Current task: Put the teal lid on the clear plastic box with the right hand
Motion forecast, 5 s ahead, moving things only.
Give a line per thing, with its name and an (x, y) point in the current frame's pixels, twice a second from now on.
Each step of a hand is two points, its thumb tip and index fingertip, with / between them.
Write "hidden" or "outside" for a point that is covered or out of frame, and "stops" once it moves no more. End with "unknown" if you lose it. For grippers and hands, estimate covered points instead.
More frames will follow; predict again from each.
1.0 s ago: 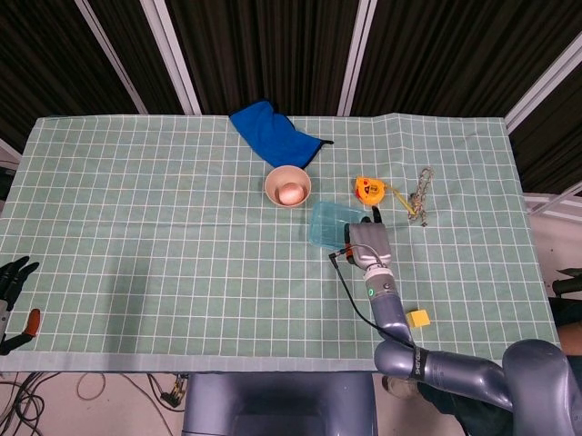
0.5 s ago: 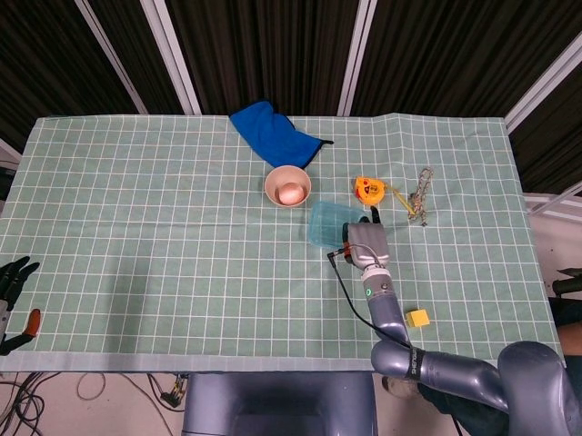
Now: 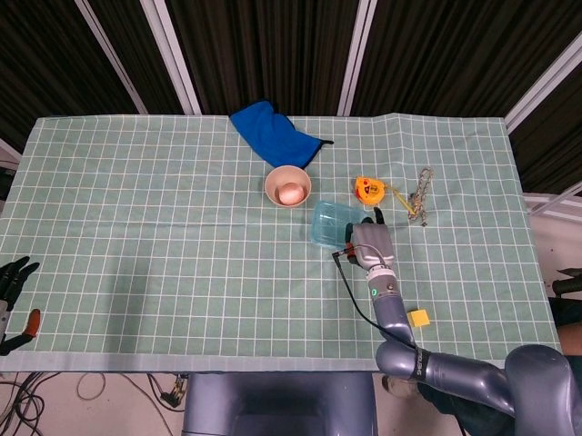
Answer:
teal translucent lid: (340, 227) (342, 226) (344, 226) (341, 226) (341, 226) (340, 227) (339, 227) (335, 227) (329, 229) stops
right robot hand: (350, 242)/(349, 226) (352, 243)/(351, 227) (353, 243)/(353, 227) (350, 243)/(351, 227) (350, 243)/(351, 227) (349, 244)/(350, 228) (348, 244)/(349, 228) (344, 244)/(346, 223) (340, 247)/(343, 201) (366, 255)/(369, 191) (426, 292)/(436, 226)

